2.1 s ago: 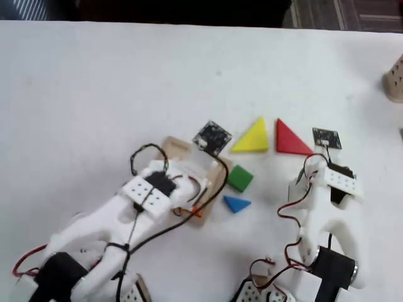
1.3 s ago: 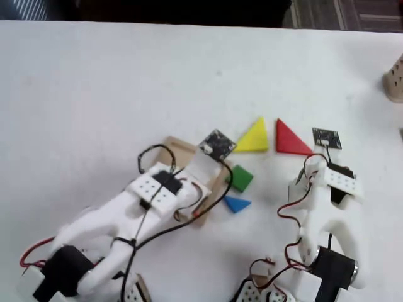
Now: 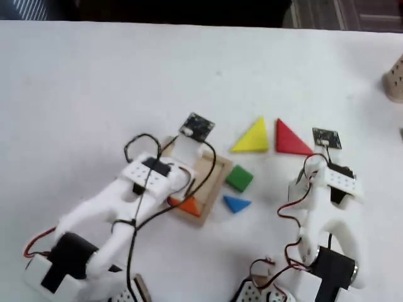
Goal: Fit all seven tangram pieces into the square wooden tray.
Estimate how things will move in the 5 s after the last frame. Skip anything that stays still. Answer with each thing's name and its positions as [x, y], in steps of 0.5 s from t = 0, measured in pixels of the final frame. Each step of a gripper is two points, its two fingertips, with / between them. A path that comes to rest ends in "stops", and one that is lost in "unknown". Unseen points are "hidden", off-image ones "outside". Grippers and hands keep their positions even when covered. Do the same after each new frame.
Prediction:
left gripper: [172, 179]/[181, 184] [168, 182]/[177, 187] [173, 188]/[182, 194] [179, 192]/[188, 198] [179, 191]/[188, 197] [171, 186]/[180, 192] [165, 183]/[174, 188] stops

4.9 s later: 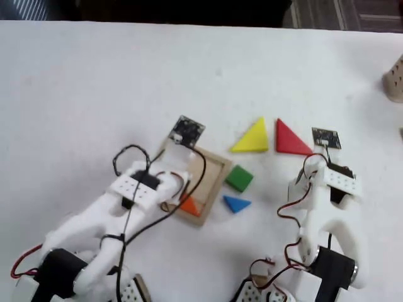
left gripper: [165, 182]/[174, 187] [162, 180]/[171, 185] [163, 176]/[173, 180] [162, 177]/[173, 182] [137, 163]/[147, 166] [121, 156]/[132, 158] [110, 153]/[122, 153] [107, 152]/[118, 152] stops
right gripper: [301, 192]/[312, 194] [301, 192]/[312, 194] [301, 192]/[312, 194] [301, 192]/[312, 194] [301, 192]/[312, 194] [273, 189]/[285, 188] [243, 189]/[256, 183] [234, 205]/[248, 194] [231, 207]/[246, 195] stops

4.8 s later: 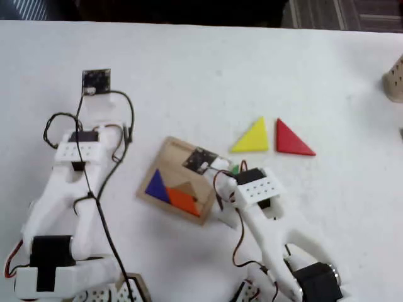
right gripper: [230, 208]/[244, 195] [227, 206]/[241, 193] [224, 204]/[238, 192] [222, 205]/[236, 192] [222, 206]/[236, 193] [225, 204]/[239, 191] [232, 196]/[246, 184] [232, 180]/[246, 169] [234, 192]/[249, 183] [237, 211]/[253, 204] [234, 210]/[251, 202]

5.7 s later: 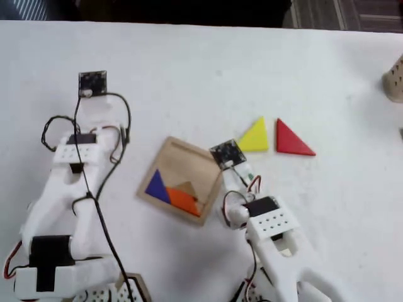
right gripper: [231, 207]/[247, 199] [232, 206]/[246, 199] [232, 204]/[245, 198] [229, 200]/[240, 193] [211, 181]/[222, 174] [183, 166]/[192, 157] [178, 161]/[188, 152] [179, 159]/[191, 150] [180, 158]/[193, 150] [178, 163]/[190, 155] [176, 169]/[187, 159]

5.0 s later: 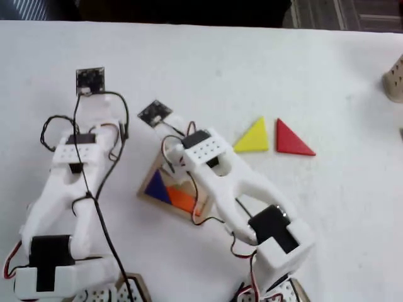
right gripper: [176, 169]/[187, 159] [176, 164]/[186, 156] [179, 163]/[190, 154] [179, 162]/[190, 153] [176, 161]/[187, 153] [174, 162]/[184, 154] [186, 160]/[196, 152] [239, 152]/[251, 148] [236, 174]/[251, 167] [232, 183]/[249, 173] [230, 184]/[248, 172]

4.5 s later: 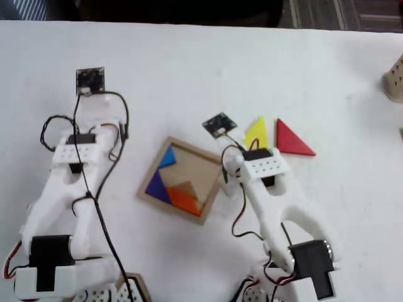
left gripper: [103, 151]/[115, 151] [103, 151]/[115, 151] [103, 151]/[115, 151] [103, 151]/[115, 151] [103, 151]/[115, 151] [109, 155]/[120, 156] [115, 159]/[126, 160] [142, 172]/[153, 175] [172, 181]/[182, 186] [169, 180]/[179, 184] [162, 179]/[172, 183]
right gripper: [232, 183]/[249, 173] [230, 184]/[248, 172] [232, 183]/[247, 172] [214, 177]/[232, 169] [167, 180]/[183, 169] [190, 166]/[207, 158] [213, 152]/[230, 146] [239, 140]/[257, 140] [249, 139]/[266, 139] stops

